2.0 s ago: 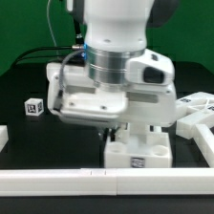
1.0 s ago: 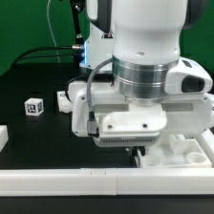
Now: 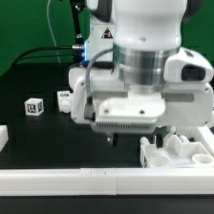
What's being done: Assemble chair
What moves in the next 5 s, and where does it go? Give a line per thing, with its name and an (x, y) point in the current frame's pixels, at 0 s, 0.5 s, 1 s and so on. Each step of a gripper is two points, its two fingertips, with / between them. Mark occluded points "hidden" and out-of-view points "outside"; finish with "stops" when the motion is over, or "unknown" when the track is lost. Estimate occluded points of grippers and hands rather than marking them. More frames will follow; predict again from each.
gripper: (154, 146)/(120, 145) (157, 129)/(118, 120) (134, 133)/(106, 117) (127, 136)/(116, 115) (108, 133)/(120, 114) (105, 131)/(129, 115) (94, 125)/(128, 114) (94, 121)/(131, 116) (99, 119)/(134, 118) (100, 113)/(132, 113) (95, 114)/(124, 114)

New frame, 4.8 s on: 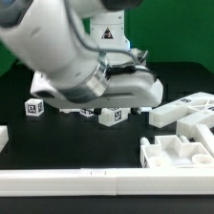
white threaded chair leg: (114, 114) (114, 114) (114, 114) (118, 114) (123, 113) (123, 113) (123, 113) (124, 113) (124, 110) (124, 105) (125, 98)
gripper: (101, 112)/(132, 111) (94, 110)/(122, 111) (99, 107)/(124, 111) (103, 107)/(125, 113) (102, 105)/(124, 111) (90, 103)/(110, 108) (96, 108)/(116, 115) (101, 109)/(120, 116) (106, 111)/(115, 114) (103, 100)/(114, 101) (106, 94)/(118, 95)

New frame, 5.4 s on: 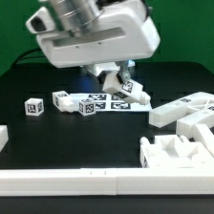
white threaded chair leg: (126, 89) (137, 91) (147, 93) (157, 89) (166, 88) (170, 87) (177, 95) (185, 100) (193, 104) (200, 108) (198, 119)
gripper: (106, 83)/(121, 82) (111, 79)/(128, 78) (131, 80)/(151, 79) (145, 73)/(167, 73) (151, 74)/(173, 74) (153, 71)/(175, 72) (159, 72)/(180, 73) (183, 83)/(201, 86) (189, 85)/(207, 88) (193, 82)/(211, 86) (186, 103)/(203, 105)

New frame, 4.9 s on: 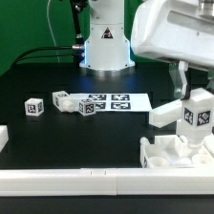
white threaded chair leg: (197, 117) (201, 127) (204, 132) (204, 136) (205, 136) (204, 136) stops
gripper: (188, 97)/(205, 100) (192, 108)/(209, 111) (194, 114)/(212, 115) (195, 119)/(212, 121) (196, 118)/outside (186, 117)/outside (172, 107)/(212, 115) (185, 115)/outside (182, 115)/outside (173, 111)/outside (166, 113)/outside

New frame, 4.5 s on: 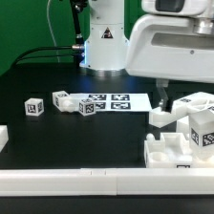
white threaded chair leg: (203, 137) (203, 137) (203, 137) (203, 137) (203, 137) (203, 137) (203, 137) (204, 137) (205, 138) (206, 139) (208, 141)
gripper: (173, 111)/outside (166, 113)/outside (161, 114)/(210, 119) (160, 116)/(209, 122) (160, 116)/(209, 122) (163, 115)/(212, 121) (174, 111)/outside (185, 119)/outside (191, 120)/outside (198, 120)/outside (205, 120)/outside

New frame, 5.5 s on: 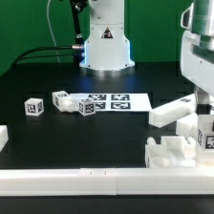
gripper: (205, 117)/outside (193, 114)/outside (190, 120)/outside (185, 121)/outside (187, 126)/outside (196, 126)/outside (203, 125)/outside (203, 125)/(212, 132) (212, 123)/outside (192, 114)/outside (192, 116)/outside

